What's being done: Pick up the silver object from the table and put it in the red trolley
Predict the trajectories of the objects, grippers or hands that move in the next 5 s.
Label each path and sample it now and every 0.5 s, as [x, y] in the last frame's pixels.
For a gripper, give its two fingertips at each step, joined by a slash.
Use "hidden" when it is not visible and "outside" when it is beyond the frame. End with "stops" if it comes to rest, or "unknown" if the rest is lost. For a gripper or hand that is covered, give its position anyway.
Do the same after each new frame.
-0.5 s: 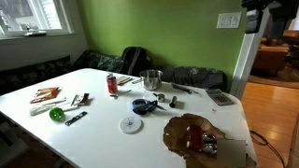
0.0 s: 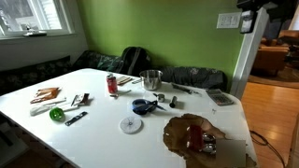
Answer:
gripper: [270, 40]/[247, 35] [240, 69]/[217, 65] [232, 88]/[213, 83] [233, 102]/[213, 99] [232, 102]/[212, 99] [230, 110]/[212, 106] [229, 110]/[212, 107] [227, 109]/[210, 106] [220, 110]/[208, 107] [215, 110]/[211, 109] [216, 110]/[210, 108]

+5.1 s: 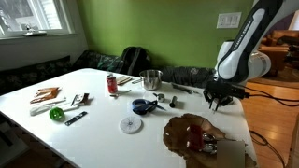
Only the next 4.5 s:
small silver metal piece: [214, 111] [214, 111] [214, 111] [214, 111] [211, 104] [215, 117] [210, 128] [197, 128] hidden hidden
gripper: [216, 110]/[210, 108] [216, 110]/[211, 109] [216, 112]/[211, 111] [214, 111]/[213, 111] [210, 99]/[208, 99] [217, 120]/[215, 120] [209, 128]/[207, 128] [196, 128]/[194, 127] [199, 134]/[192, 132] [198, 126]/[180, 119]

